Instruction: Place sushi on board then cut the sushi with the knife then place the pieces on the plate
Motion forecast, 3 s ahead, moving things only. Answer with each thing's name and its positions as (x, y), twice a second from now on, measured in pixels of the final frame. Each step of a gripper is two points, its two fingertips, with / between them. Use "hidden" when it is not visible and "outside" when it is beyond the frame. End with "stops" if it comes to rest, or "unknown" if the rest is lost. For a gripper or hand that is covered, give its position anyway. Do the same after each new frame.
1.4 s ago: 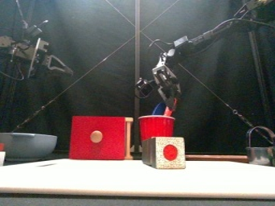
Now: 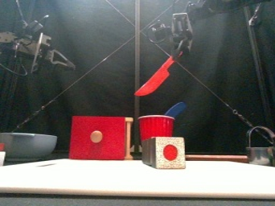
red plastic knife: (157, 77) (157, 64) (157, 59) (157, 61) (158, 61) (157, 66) (157, 68)
robot's left gripper: (73, 64)/(73, 64) (78, 51)/(78, 51) (84, 42)/(84, 42) (95, 46)/(84, 26) (120, 66)/(114, 49) (127, 67)/(123, 51) (128, 76)/(125, 63)
robot's right gripper: (171, 55)/(171, 58) (179, 55)/(178, 57) (193, 49)/(191, 52) (195, 53)/(193, 56) (196, 54)/(194, 57) (195, 59)/(193, 62) (195, 59)/(193, 62)

